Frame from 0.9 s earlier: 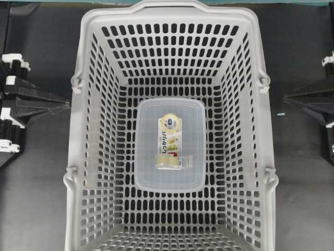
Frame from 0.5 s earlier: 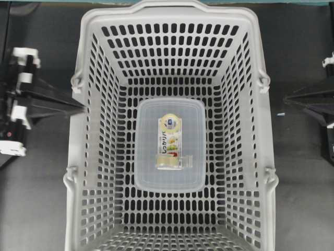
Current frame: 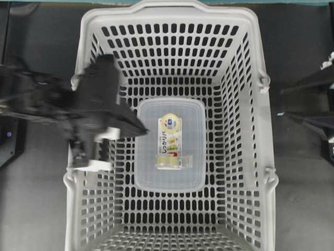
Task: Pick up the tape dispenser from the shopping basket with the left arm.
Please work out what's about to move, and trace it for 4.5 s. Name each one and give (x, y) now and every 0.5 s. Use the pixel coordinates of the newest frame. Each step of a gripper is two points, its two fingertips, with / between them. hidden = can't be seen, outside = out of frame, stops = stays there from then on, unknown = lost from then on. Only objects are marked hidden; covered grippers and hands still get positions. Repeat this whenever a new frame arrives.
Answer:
clear tape dispenser with yellowish tape: (174, 162) (174, 162) (176, 159) (179, 152) (182, 145) (185, 142) stops
left gripper: (148, 130)/(147, 132) (162, 123)/(162, 150) (171, 120)/(171, 159) (172, 124)/(172, 153) (174, 129)/(174, 148) (176, 131)/(176, 146) stops

